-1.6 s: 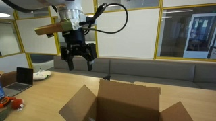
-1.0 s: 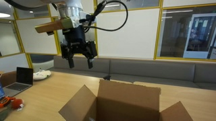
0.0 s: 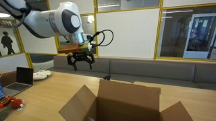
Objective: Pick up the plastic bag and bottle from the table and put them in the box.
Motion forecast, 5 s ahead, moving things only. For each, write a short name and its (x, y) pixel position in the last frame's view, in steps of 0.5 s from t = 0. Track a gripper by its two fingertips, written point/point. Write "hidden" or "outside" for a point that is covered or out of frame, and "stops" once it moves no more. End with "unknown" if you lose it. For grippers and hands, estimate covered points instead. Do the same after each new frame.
clear plastic bag: hidden hidden hidden hidden hidden hidden hidden hidden hidden (96, 95) (97, 82)
gripper: (91, 69)/(77, 71) (86, 76)/(74, 78) (82, 83)/(71, 85) (86, 92)/(76, 96) (92, 97)/(83, 101) (99, 92)/(90, 96) (102, 91)/(94, 95) (102, 96)/(94, 100) (101, 98)/(94, 101) (99, 95)/(97, 96) (97, 81)/(95, 81)

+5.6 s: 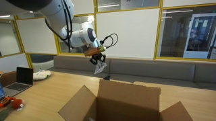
clear plastic bag: (100, 67) (104, 65) (104, 75) (102, 100) hidden hidden hidden hidden hidden hidden hidden
gripper: (103, 67)/(101, 68) (110, 64)/(107, 65) (108, 75)/(105, 76) (107, 104)/(103, 103) outside outside outside/(96, 116) (115, 83)/(100, 82) (108, 69)/(96, 70) (106, 73)/(95, 74) (108, 76)/(98, 76)

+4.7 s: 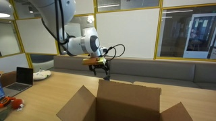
spray bottle with yellow label: (107, 88) (107, 88) (107, 88) (107, 88) (107, 88) (107, 88) (107, 88) (108, 80) (108, 67) (108, 54) (103, 47)
gripper: (107, 75)/(96, 75) (108, 78)/(99, 77) (110, 82)/(101, 82) (113, 82)/(104, 81) (113, 83)/(104, 82) (110, 84)/(106, 83) (110, 84)/(106, 83) (109, 75)/(105, 74) (109, 58)/(104, 58) (110, 42)/(105, 43) (103, 32)/(97, 34)

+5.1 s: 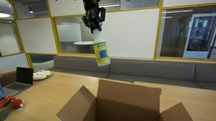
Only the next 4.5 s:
spray bottle with yellow label: (100, 46) (99, 60) (111, 93) hidden hidden hidden hidden hidden hidden hidden
open cardboard box: (125, 107) (125, 107) (125, 107) (123, 107) (121, 109) stops
gripper: (101, 31)/(94, 33) (97, 40)/(91, 44) (105, 72)/(99, 74) (127, 112)/(119, 110) outside/(121, 118) (134, 119)/(118, 112) (119, 93)/(103, 90) (95, 67)/(79, 64) (77, 46)/(57, 43) (68, 40)/(43, 38)

